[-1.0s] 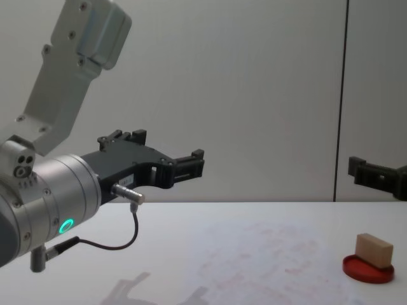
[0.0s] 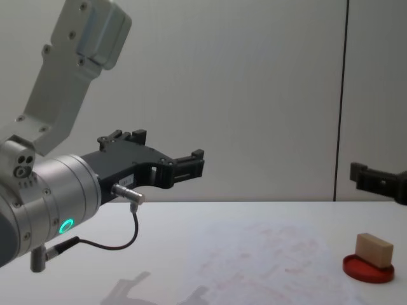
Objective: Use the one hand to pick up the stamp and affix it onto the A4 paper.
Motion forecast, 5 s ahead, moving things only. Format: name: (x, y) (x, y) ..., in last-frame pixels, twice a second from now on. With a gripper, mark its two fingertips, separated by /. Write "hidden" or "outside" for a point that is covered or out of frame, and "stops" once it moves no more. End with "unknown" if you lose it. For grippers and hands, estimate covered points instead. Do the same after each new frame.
wooden block stamp: (374, 251) (374, 251) (374, 251) (374, 251) (365, 242) (351, 228) (337, 214) (308, 217) (284, 236) (273, 252) (275, 252)
right gripper: (355, 172)/(406, 163) (364, 202)/(406, 193) (363, 227)/(406, 218) (360, 243)/(402, 235) (352, 241)/(388, 235) (342, 228)/(369, 223) (331, 215)/(349, 212) (303, 220)/(318, 217) (279, 240)/(294, 237) (268, 256)/(283, 253) (270, 256)/(285, 252)

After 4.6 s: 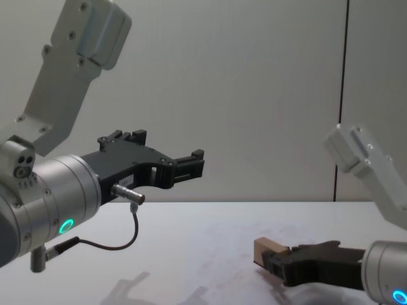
wooden block stamp: (272, 255) (276, 251) (280, 246) (284, 241) (321, 232) (358, 223) (372, 240) (381, 246) (384, 255) stops
right gripper: (266, 259)/(282, 255) (271, 255)/(286, 251) (275, 250)/(290, 247) (279, 246)/(294, 242) (316, 236)/(331, 233) (353, 227)/(368, 224) (368, 244)/(383, 241) (376, 251)/(391, 247) (370, 253)/(399, 244) (361, 240)/(406, 227) (360, 207)/(406, 194)

